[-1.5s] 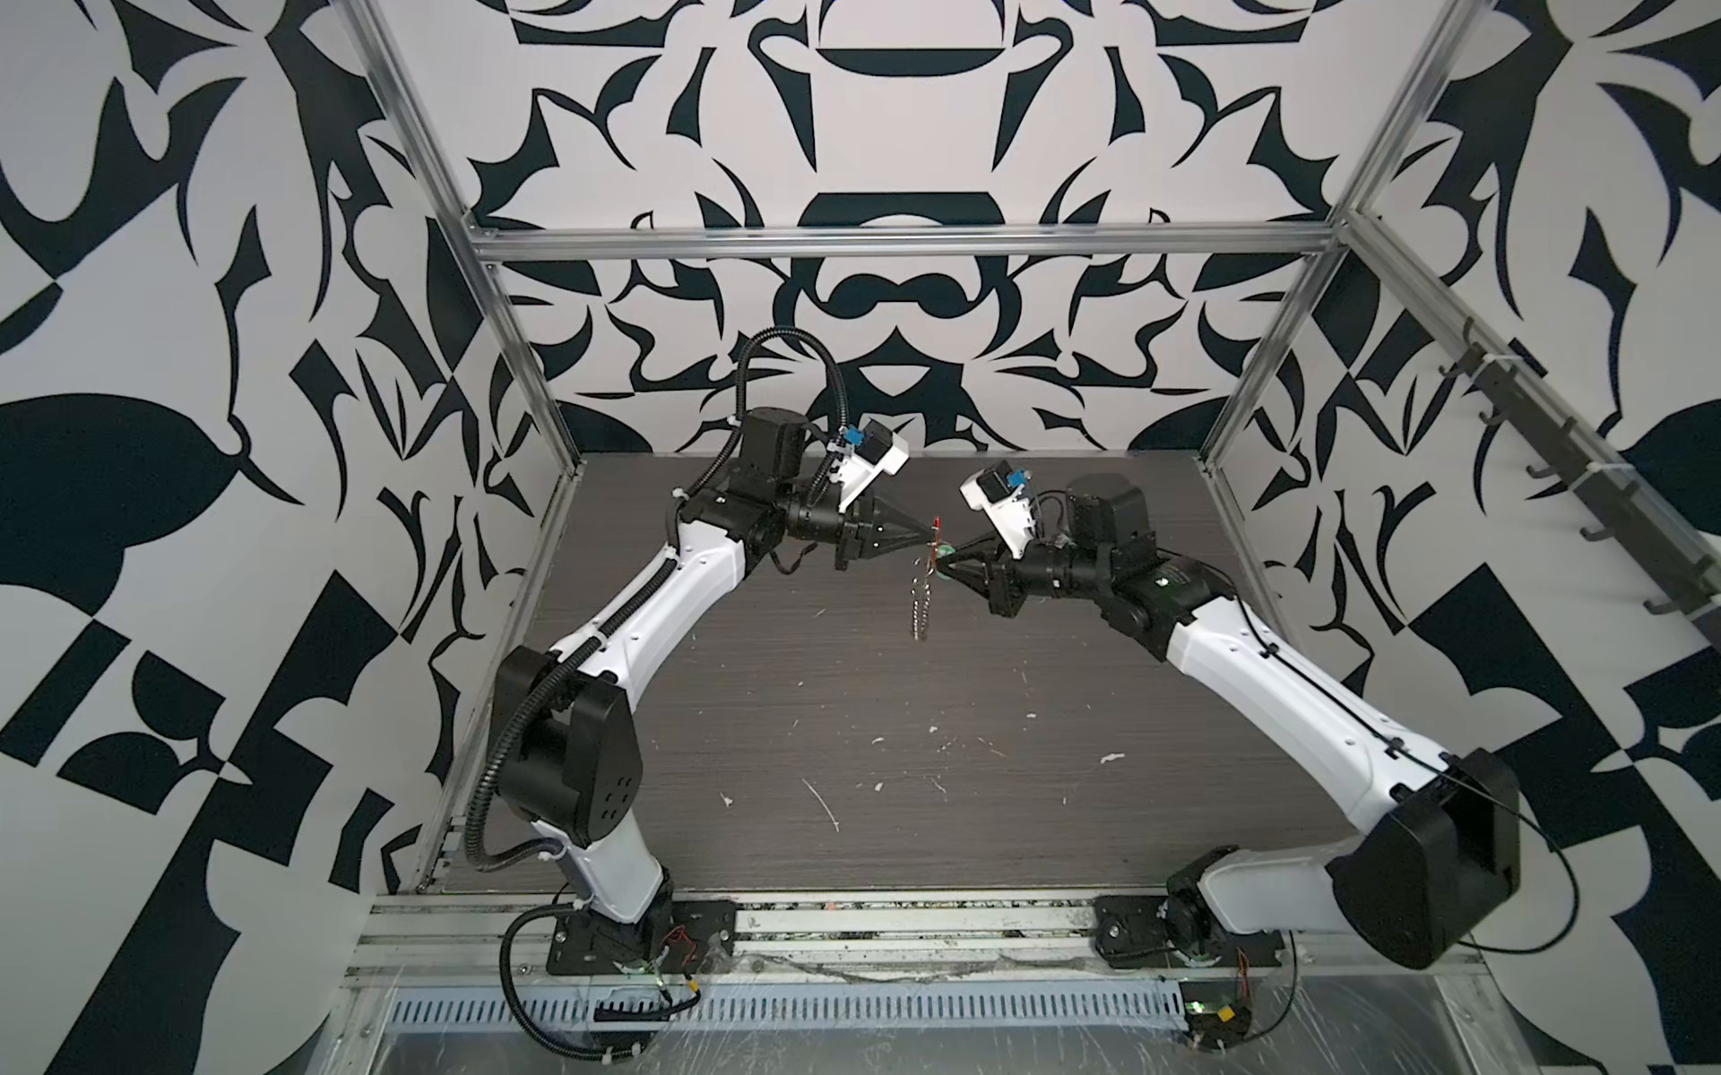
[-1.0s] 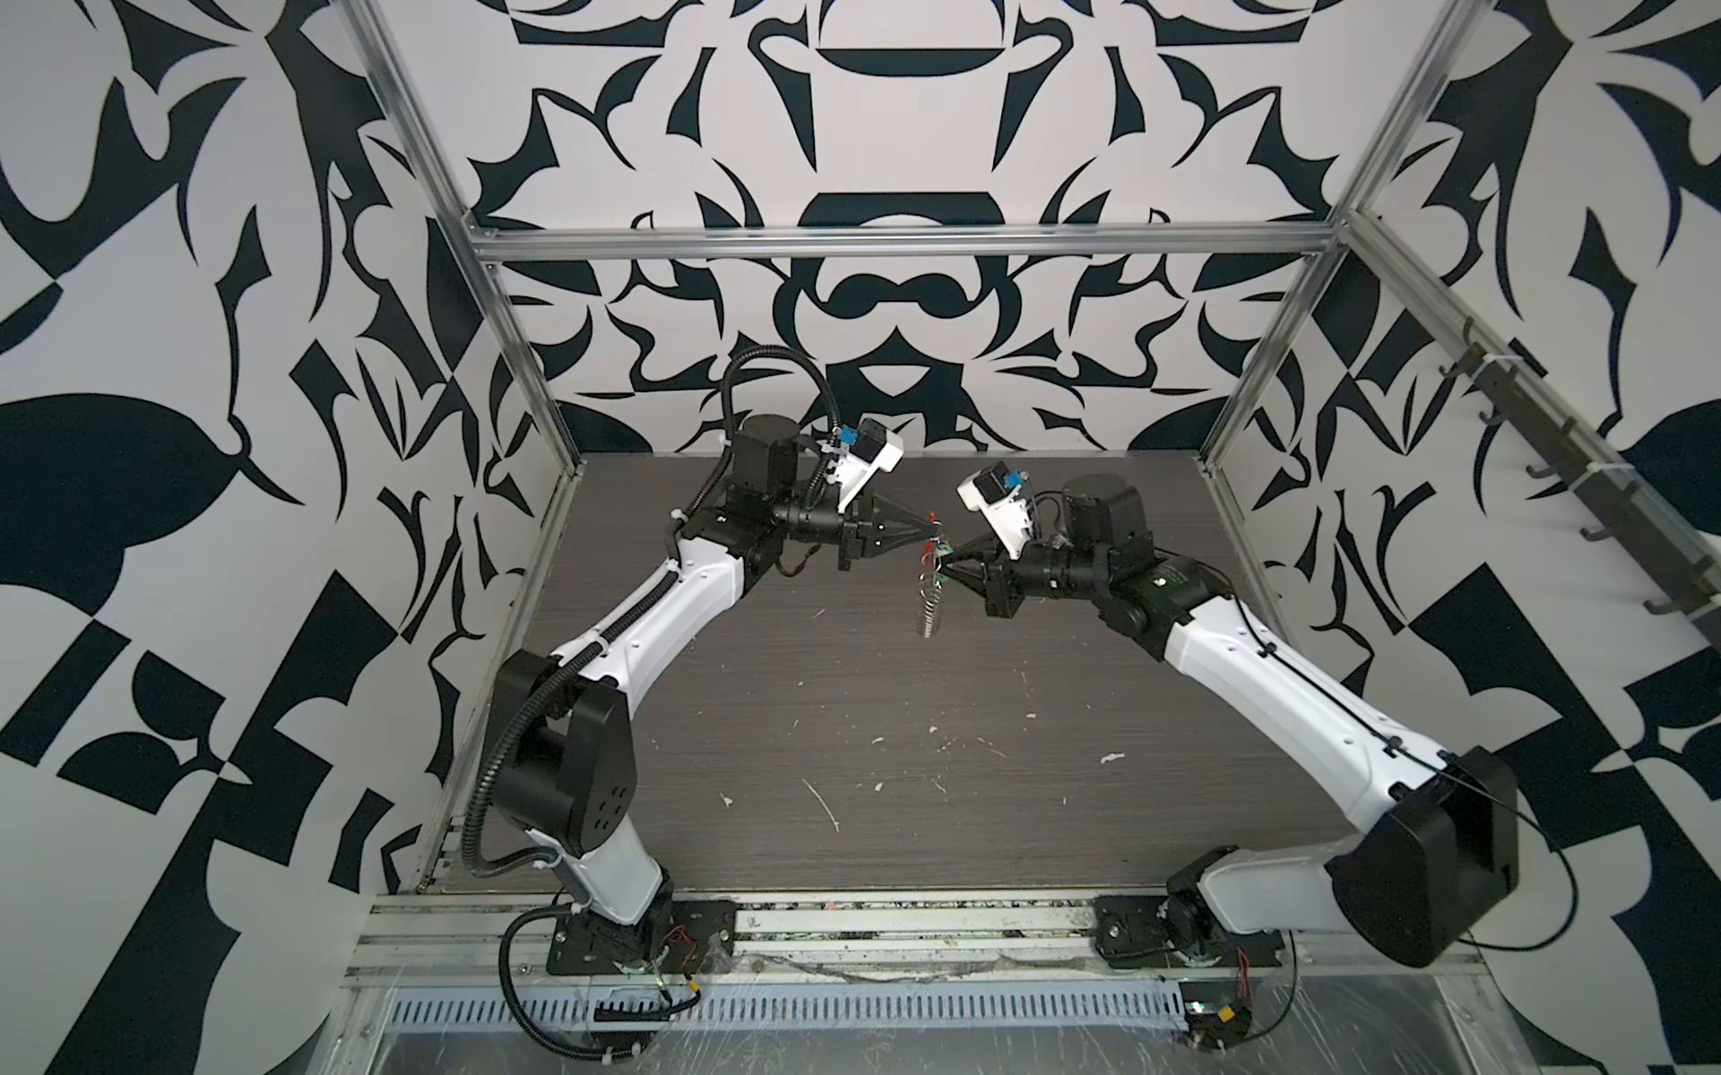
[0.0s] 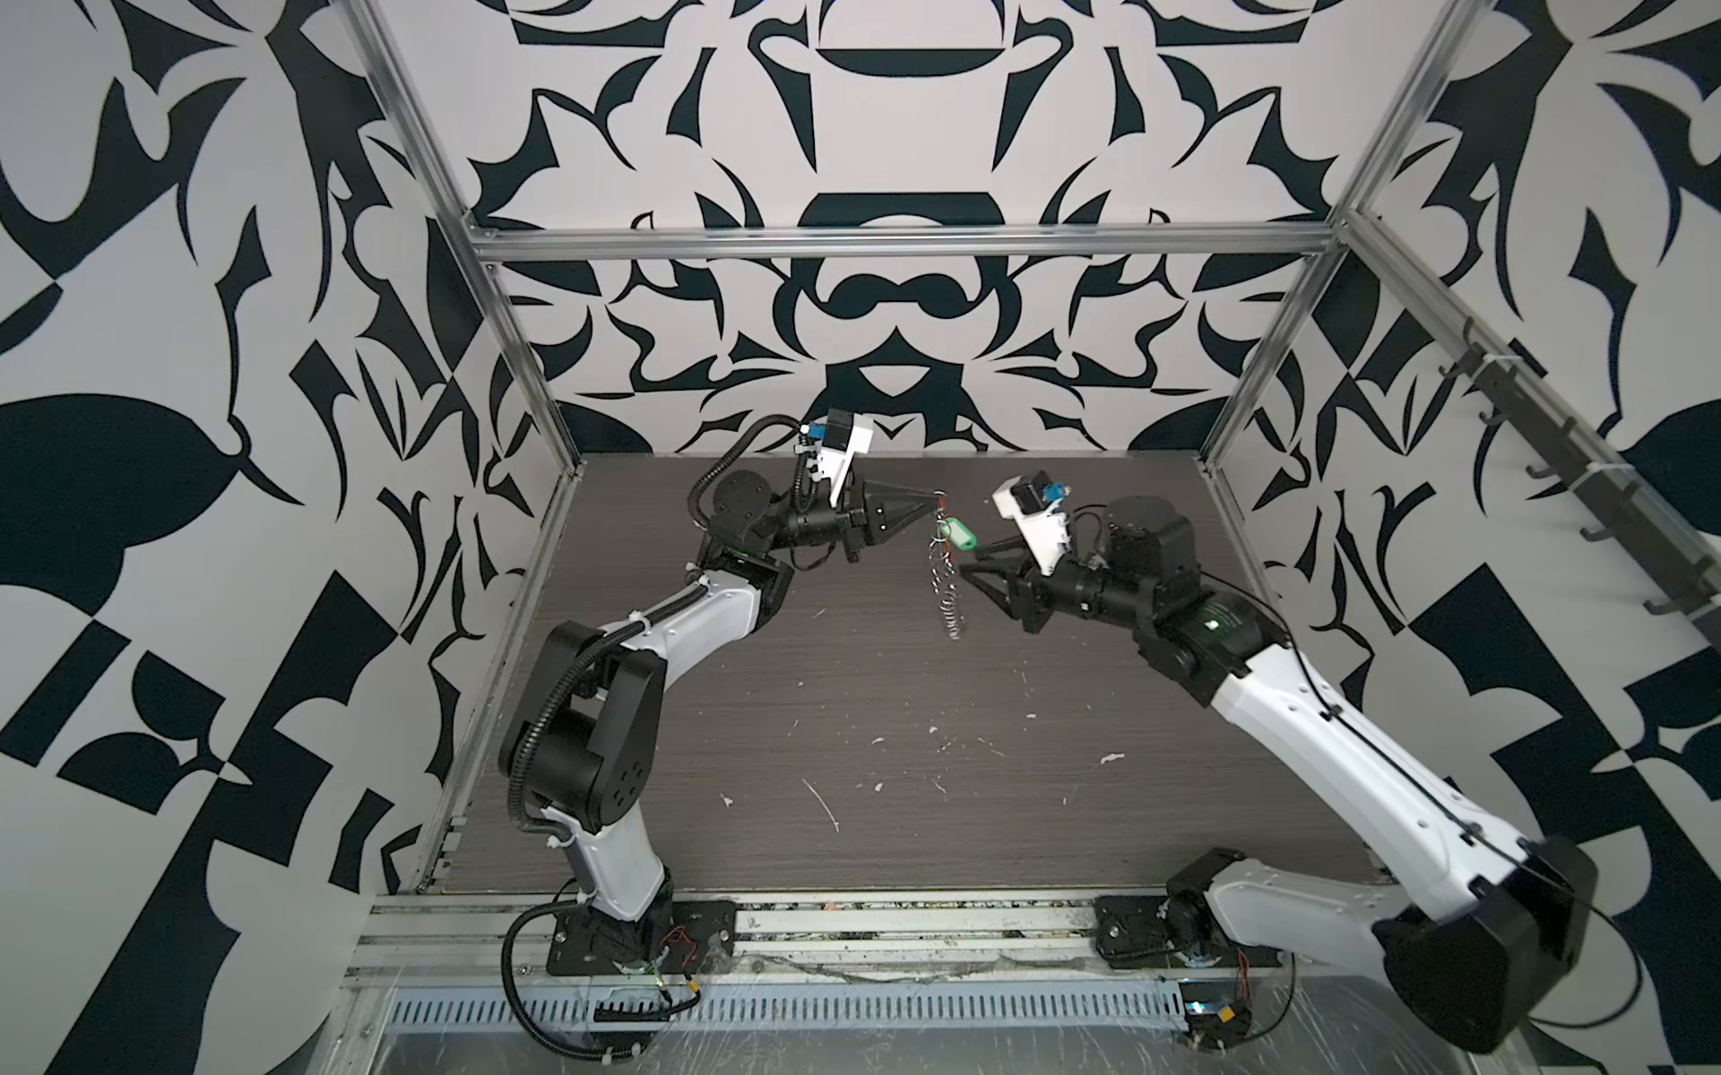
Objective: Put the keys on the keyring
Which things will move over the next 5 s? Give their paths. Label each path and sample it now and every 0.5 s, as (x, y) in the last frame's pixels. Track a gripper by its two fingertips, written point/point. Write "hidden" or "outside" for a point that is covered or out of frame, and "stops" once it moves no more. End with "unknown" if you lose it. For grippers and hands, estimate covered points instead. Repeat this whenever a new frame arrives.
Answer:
robot's left gripper: (935, 496)/(935, 496) (936, 496)/(936, 496) (937, 497)/(937, 497) (938, 493)/(938, 493) (939, 492)/(939, 492) (941, 495)/(941, 495) (943, 491)/(943, 491) (943, 491)/(943, 491) (944, 491)/(944, 492) (927, 498)/(929, 512) (935, 518)/(935, 532)
robot's right gripper: (965, 566)/(978, 553) (961, 518)/(969, 512) (954, 500)/(957, 497) (943, 499)/(945, 498) (943, 499)/(943, 499) (964, 481)/(964, 481) (954, 489)/(956, 486) (949, 491)/(951, 489) (950, 491)/(950, 491) (965, 502)/(965, 502) (951, 523)/(951, 523)

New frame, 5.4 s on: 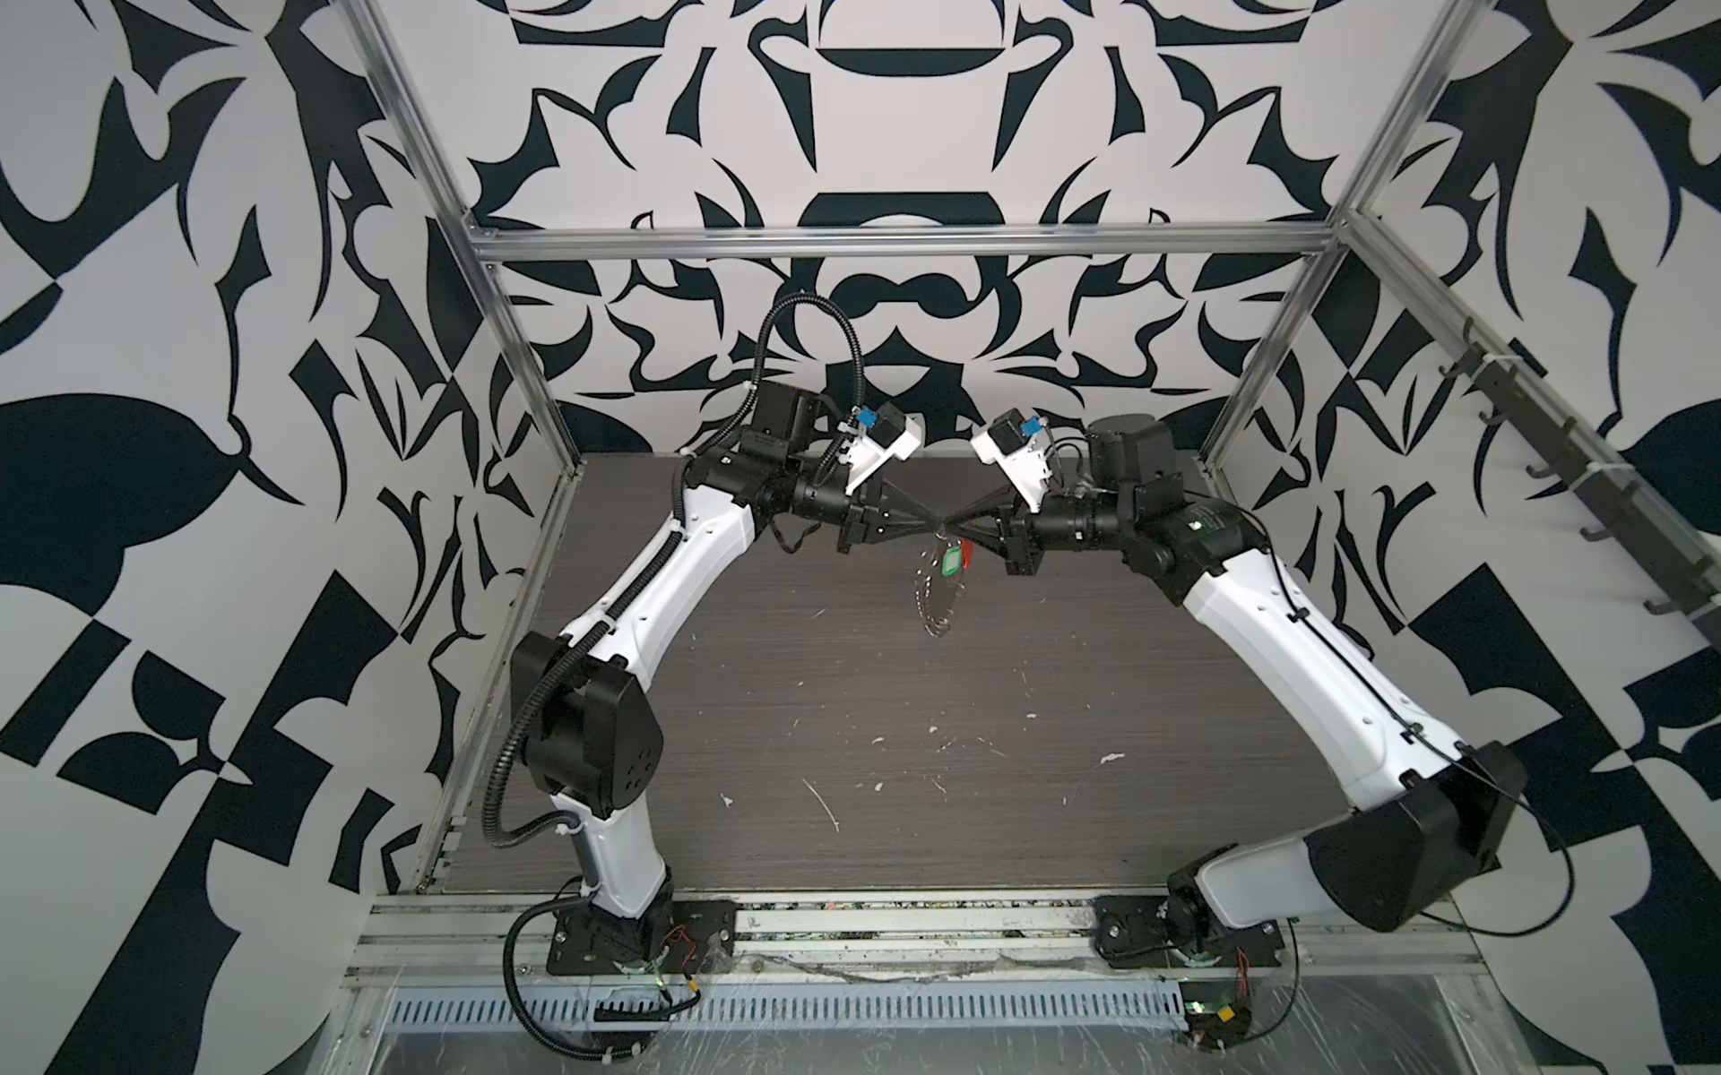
metal keyring with red handle: (941, 578) (934, 576) (930, 567) (941, 527) (961, 540) (947, 515) (934, 492) (960, 516) (971, 527) stops
key with green tag: (952, 556) (950, 556) (951, 549) (957, 513) (971, 506) (970, 512) (967, 503) (976, 505) stops
robot's left gripper: (939, 522)/(939, 523) (940, 522)/(939, 528) (939, 520)/(939, 520) (944, 492)/(944, 492) (957, 477)/(957, 477) (957, 469)/(957, 469) (967, 460)/(967, 460) (970, 466)/(970, 466) stops
robot's right gripper: (947, 524)/(947, 524) (945, 520)/(945, 520) (947, 516)/(949, 514) (994, 502)/(1005, 494) (976, 501)/(992, 490) (961, 499)/(962, 498) (951, 491)/(951, 490) (971, 498)/(972, 498) (994, 495)/(994, 495) stops

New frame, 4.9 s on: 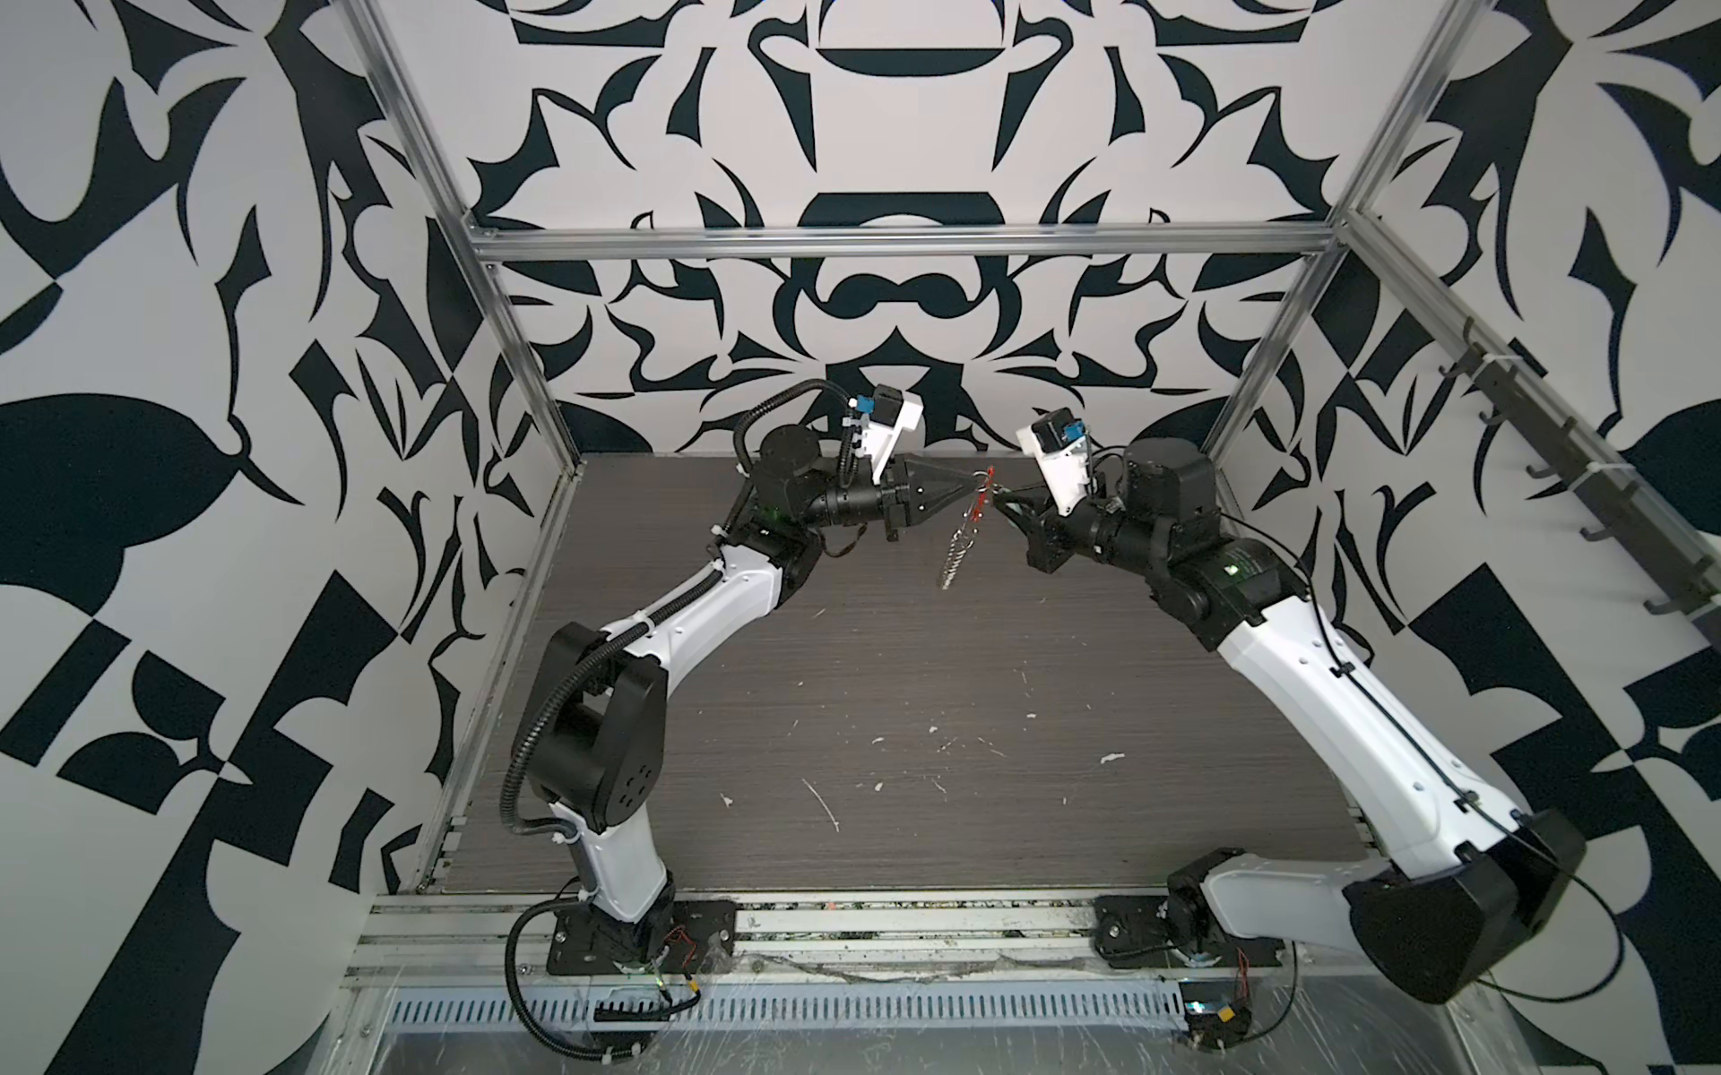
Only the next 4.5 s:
metal keyring with red handle: (968, 527) (968, 537) (973, 575) (948, 588) (943, 597) (953, 597) stops
key with green tag: (990, 503) (990, 508) (1000, 555) (989, 572) (1002, 619) (1020, 632) stops
robot's left gripper: (973, 479)/(973, 479) (969, 489)/(969, 489) (905, 515)/(922, 530) (880, 527)/(903, 542) (877, 534)/(900, 547) (879, 536)/(903, 549) (824, 521)/(879, 546) (677, 593)/(743, 600) (624, 605)/(691, 599) (628, 622)/(693, 613)
robot's right gripper: (1000, 498)/(1000, 498) (1001, 500)/(1001, 500) (995, 542)/(995, 542) (955, 535)/(956, 535) (991, 624)/(992, 624) (1010, 630)/(1011, 630) (1028, 596)/(1079, 581) (1112, 621)/(1174, 623) (1108, 621)/(1176, 630) (1097, 615)/(1165, 622)

